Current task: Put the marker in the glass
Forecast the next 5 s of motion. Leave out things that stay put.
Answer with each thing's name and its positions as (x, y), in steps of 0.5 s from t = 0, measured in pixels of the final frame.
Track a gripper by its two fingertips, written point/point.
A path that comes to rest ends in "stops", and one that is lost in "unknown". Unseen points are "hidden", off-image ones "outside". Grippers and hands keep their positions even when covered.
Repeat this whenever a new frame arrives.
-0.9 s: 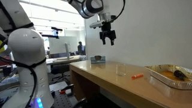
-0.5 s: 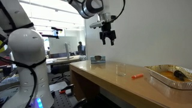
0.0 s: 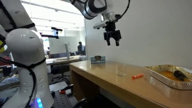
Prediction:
orange marker: (137, 76) (137, 76) (137, 76) (137, 76) (137, 76) (137, 74) (137, 66) (132, 61) (125, 59) (122, 59) (122, 60)
gripper: (118, 46)/(109, 45) (129, 54)/(120, 53) (141, 66)/(131, 64) (143, 73)/(135, 71) (143, 76)/(137, 74) (141, 74)/(139, 74) (141, 67)/(139, 67) (136, 59)/(134, 59) (129, 57)/(128, 56) (126, 56)/(124, 56) (126, 59)/(125, 58)

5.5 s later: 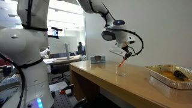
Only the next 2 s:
orange marker: (122, 62) (121, 66) (121, 68) stops
gripper: (126, 59)/(124, 59) (126, 61)/(122, 60) (127, 61)/(119, 59) (129, 62)/(119, 60) (124, 53)/(114, 52)

